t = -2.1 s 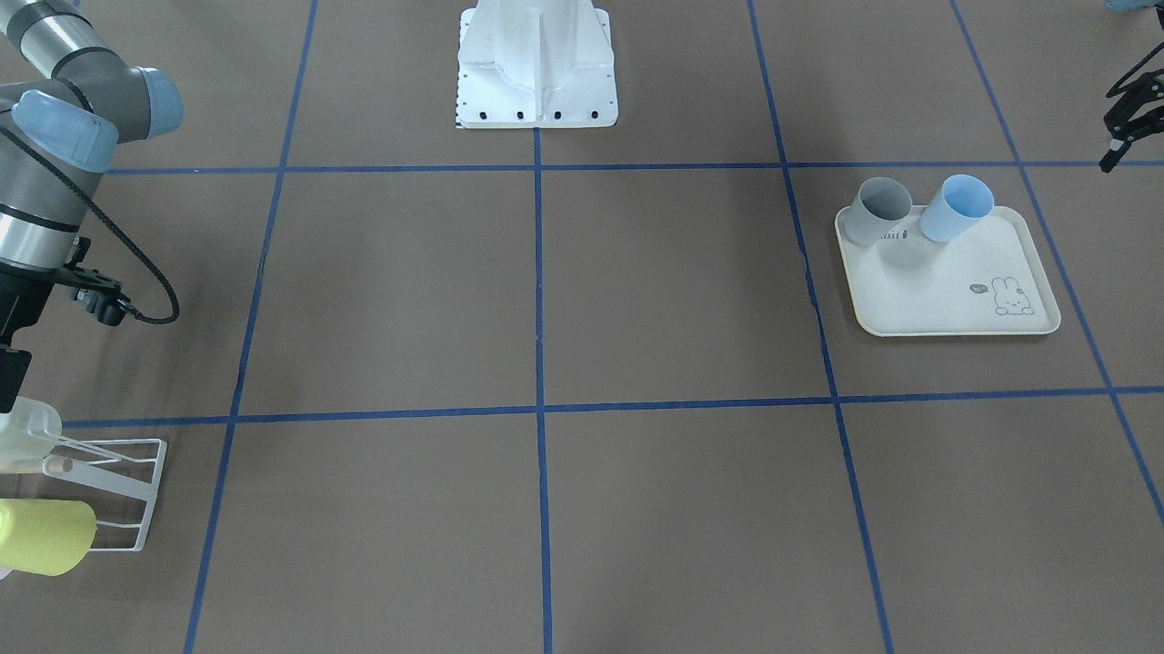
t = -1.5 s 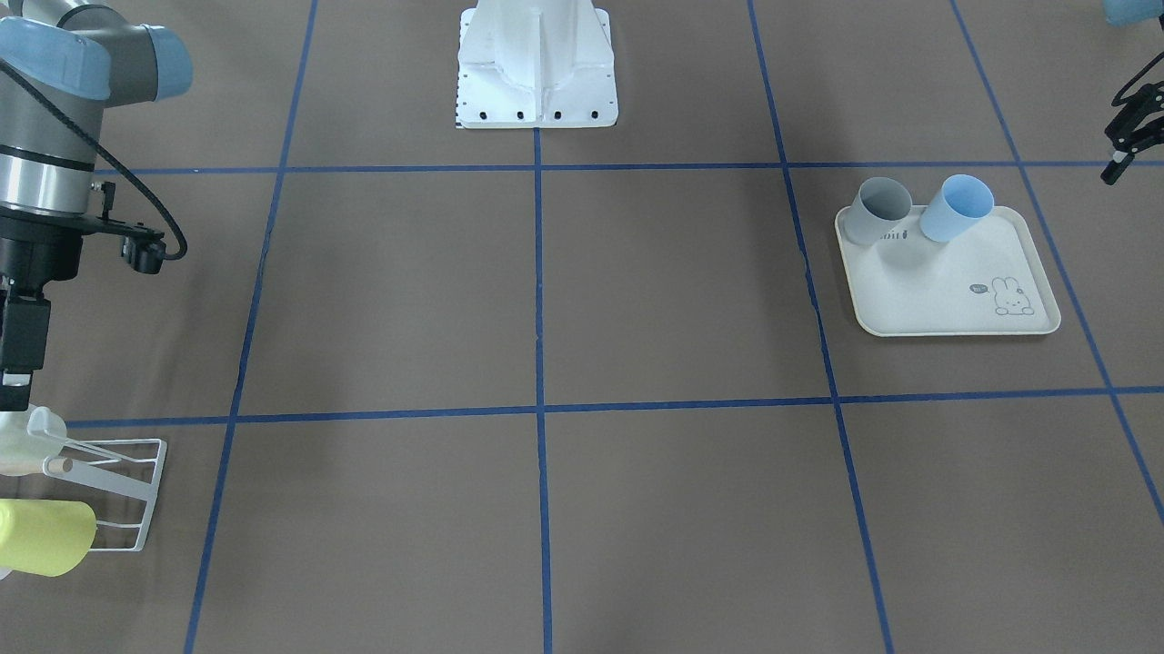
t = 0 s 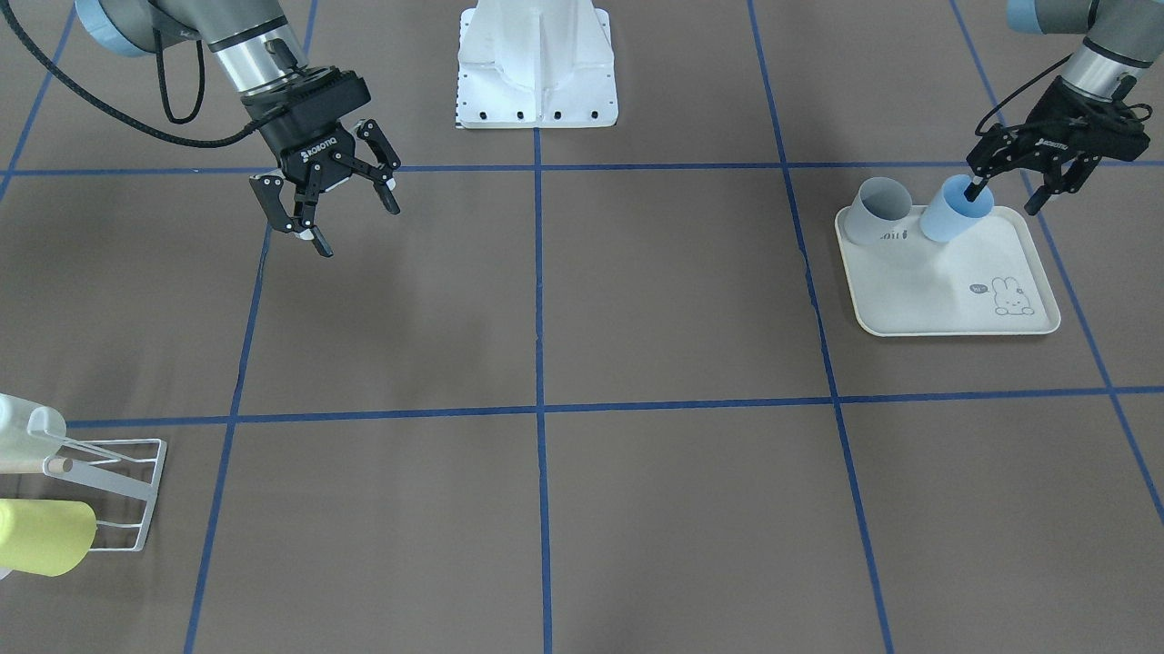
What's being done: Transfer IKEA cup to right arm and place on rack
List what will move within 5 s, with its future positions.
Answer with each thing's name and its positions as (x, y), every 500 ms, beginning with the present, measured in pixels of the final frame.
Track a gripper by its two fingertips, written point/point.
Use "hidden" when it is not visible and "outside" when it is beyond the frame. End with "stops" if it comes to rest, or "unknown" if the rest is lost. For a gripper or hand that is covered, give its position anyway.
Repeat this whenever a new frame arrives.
light blue cup: (957, 207) (957, 207) (954, 209) (956, 188) (959, 161) (883, 137) (745, 115) (615, 136) (577, 148) (567, 151) (559, 151)
robot's left gripper: (1027, 213)/(970, 200) (1009, 218)/(967, 208) (982, 215)/(981, 214) (1000, 214)/(998, 213) (1007, 169)/(1006, 169) (921, 143)/(919, 142) (742, 135)/(741, 133) (636, 153)/(635, 152) (612, 162)/(611, 161) (597, 164)/(595, 163) (588, 164)/(587, 163)
robot's right gripper: (391, 215)/(330, 254) (394, 214)/(333, 253) (395, 214)/(335, 253) (441, 204)/(388, 246) (519, 199)/(479, 248) (537, 185)/(506, 235) (538, 163)/(512, 218) (548, 154)/(524, 209) (550, 153)/(527, 206) stops

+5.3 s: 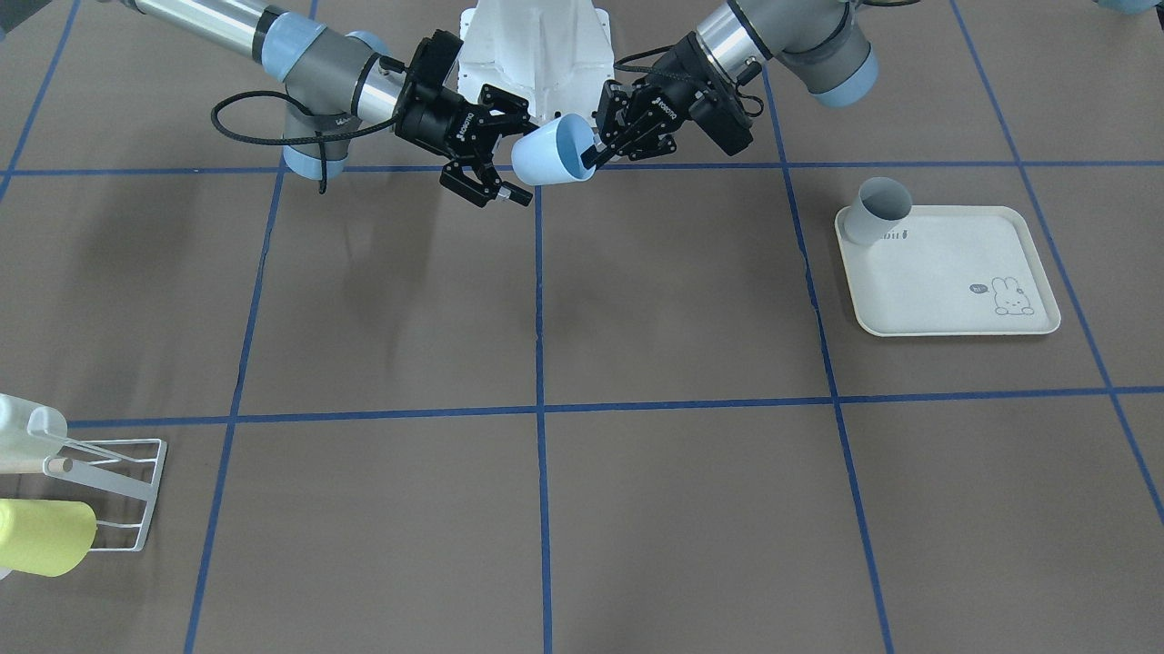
light blue cup: (555, 151) (553, 151) (551, 151) (550, 157) (548, 164) (543, 176) (495, 207) (399, 255) (257, 270) (91, 298) (26, 324)
robot's left gripper: (588, 164)/(587, 163) (585, 163)/(584, 162) (584, 164)/(583, 164) (585, 165)/(583, 164) (583, 165)/(576, 159) (625, 190)/(579, 157) (727, 208)/(671, 186) (948, 193)/(879, 178) (1105, 174)/(1023, 158) (1120, 173)/(1037, 156) (1119, 173)/(1037, 157)
robot's right gripper: (552, 144)/(530, 197) (551, 144)/(531, 195) (552, 140)/(532, 191) (552, 144)/(533, 192) (549, 162)/(533, 200) (542, 175)/(525, 212) (507, 200)/(489, 238) (413, 263)/(393, 299) (248, 254)/(226, 292) (23, 275)/(9, 314) outside

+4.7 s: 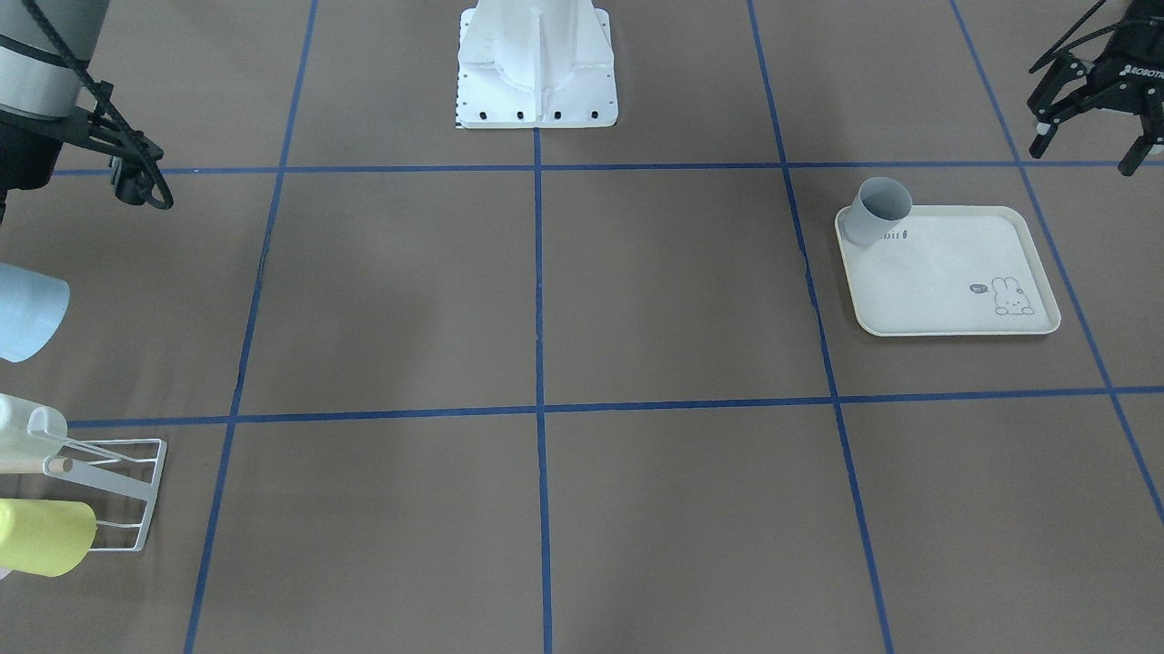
light blue cup: (20, 311) (31, 334) (39, 356) (40, 379) (42, 400) (40, 401) (41, 405) (48, 412) (57, 421) (66, 429) (66, 429)
robot's left gripper: (1120, 173)/(1037, 156) (1119, 174)/(1037, 157) (1119, 174)/(1036, 157) (1118, 172)/(1035, 155) (1117, 172)/(1035, 155) (1118, 174)/(1036, 157) (1118, 174)/(1036, 158) (1118, 175)/(1037, 159) (1118, 177)/(1037, 161) (1104, 206)/(1031, 190) (986, 219)/(927, 205)
robot's right gripper: outside outside outside outside outside outside outside outside/(11, 423) (14, 374)/(40, 428) (118, 337)/(112, 383) (257, 252)/(204, 294)

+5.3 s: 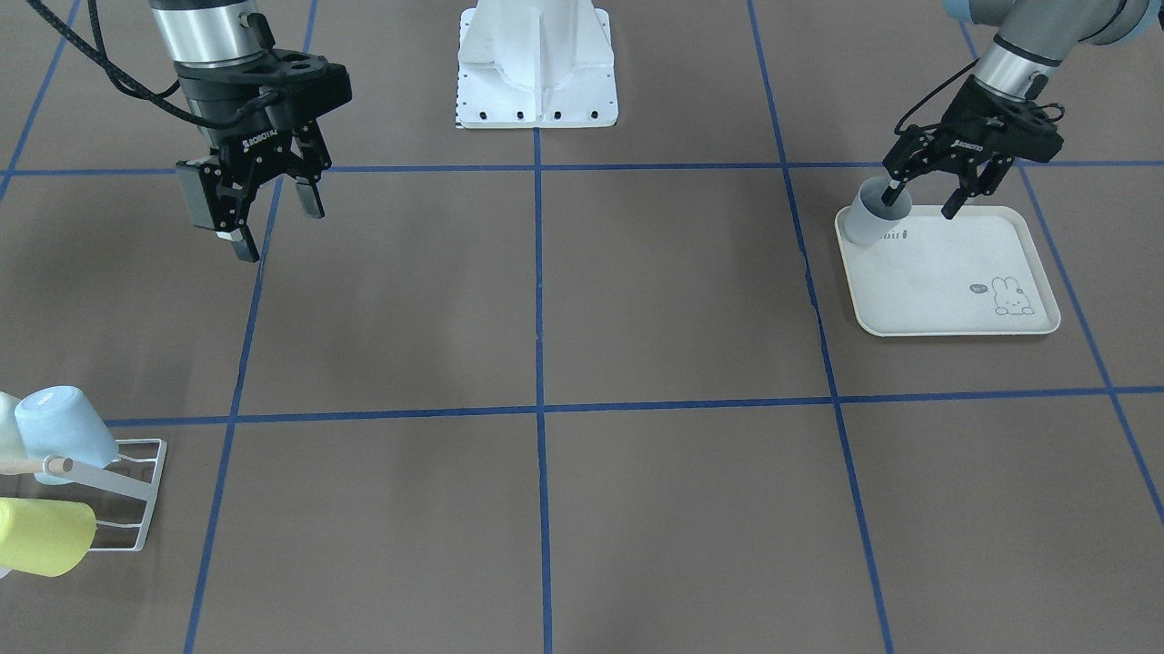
grey cup: (877, 211) (877, 211) (877, 211) (875, 207) (858, 171) (808, 134) (694, 130) (586, 127) (559, 132) (553, 134) (547, 134)
robot's left gripper: (945, 217)/(889, 204) (954, 214)/(901, 207) (924, 215)/(896, 210) (906, 211)/(905, 211) (918, 184)/(917, 184) (845, 132)/(844, 131) (714, 110)/(713, 109) (624, 139)/(623, 138) (594, 143)/(593, 143) (582, 136)/(581, 135) (581, 146)/(580, 145)
robot's right gripper: (310, 220)/(250, 260) (329, 210)/(269, 250) (329, 212)/(270, 252) (344, 207)/(289, 248) (434, 209)/(394, 253) (502, 196)/(475, 244) (523, 170)/(503, 220) (531, 150)/(513, 200) (535, 140)/(518, 190) stops

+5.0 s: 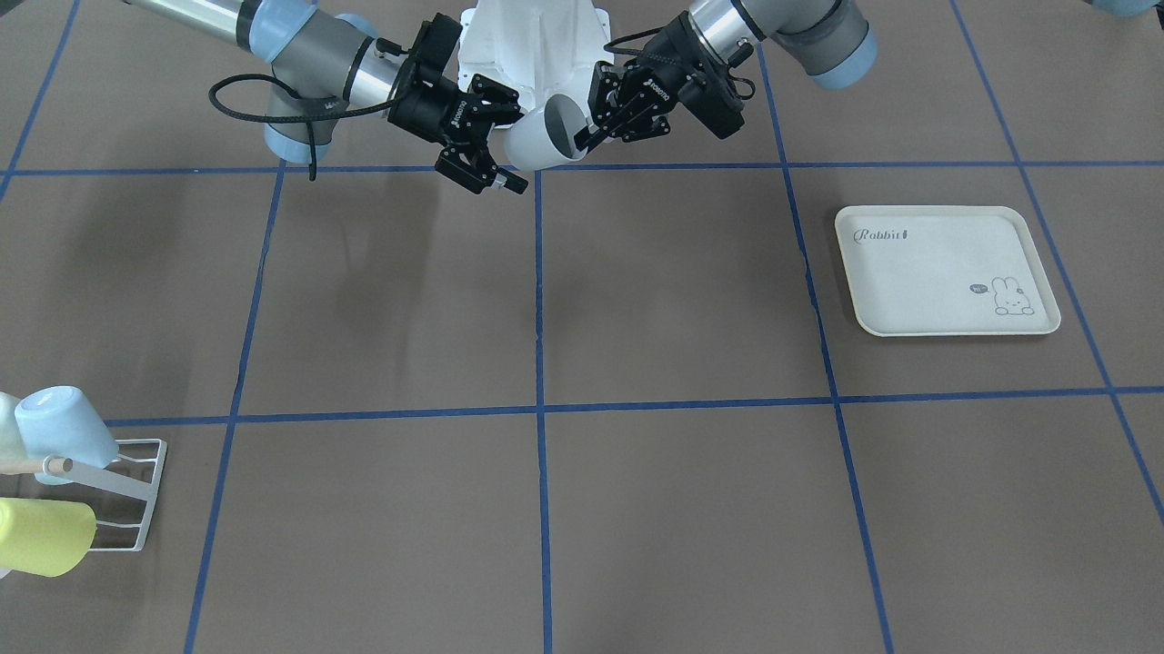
grey cup: (547, 134) (545, 137) (543, 139) (514, 161) (458, 203) (402, 245) hidden hidden hidden hidden hidden
robot's left gripper: (581, 146)/(580, 145) (579, 147)/(578, 146) (579, 147)/(577, 146) (608, 160)/(569, 132) (695, 191)/(646, 166) (882, 194)/(821, 176) (1069, 186)/(993, 170) (1103, 185)/(1025, 169) (1098, 186)/(1022, 171) stops
robot's right gripper: (542, 135)/(525, 185) (542, 134)/(526, 184) (542, 146)/(531, 182) (538, 151)/(527, 185) (492, 199)/(473, 233) (389, 243)/(364, 273) (181, 268)/(158, 298) outside outside outside outside

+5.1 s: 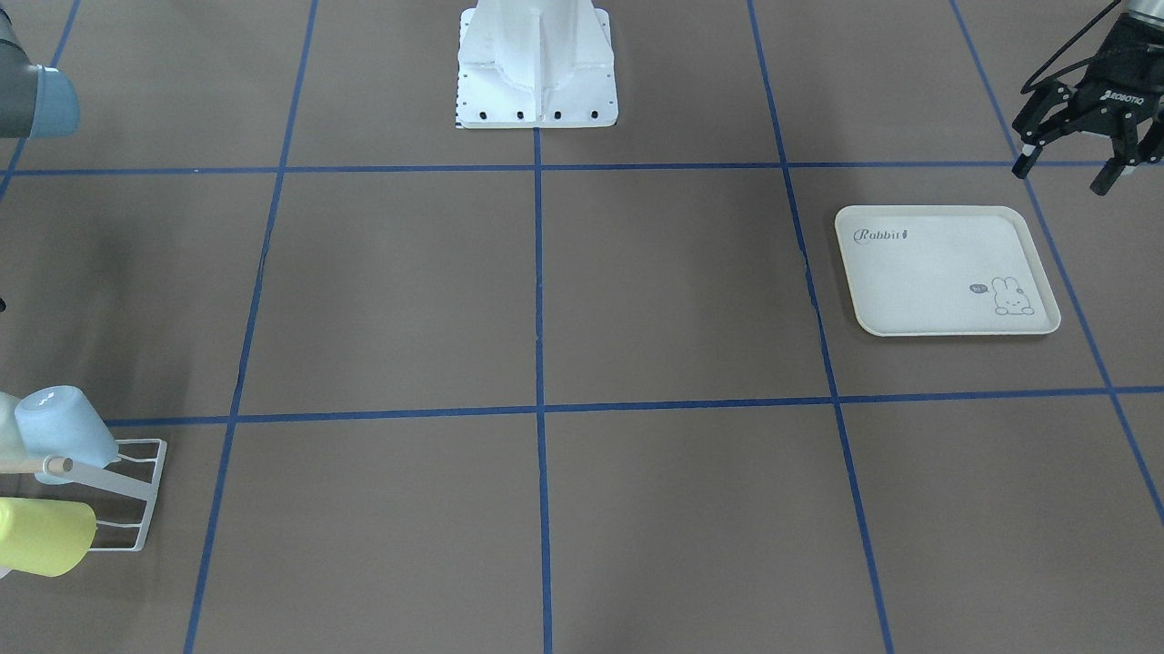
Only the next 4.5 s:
robot's left gripper: (1094, 193)/(1020, 177) (1093, 193)/(1020, 178) (1093, 193)/(1020, 178) (1093, 194)/(1019, 178) (1092, 194)/(1019, 178) (1091, 196)/(1017, 179) (1092, 194)/(1016, 175) (1102, 181)/(1025, 154) outside/(1092, 144) outside/(1162, 143)

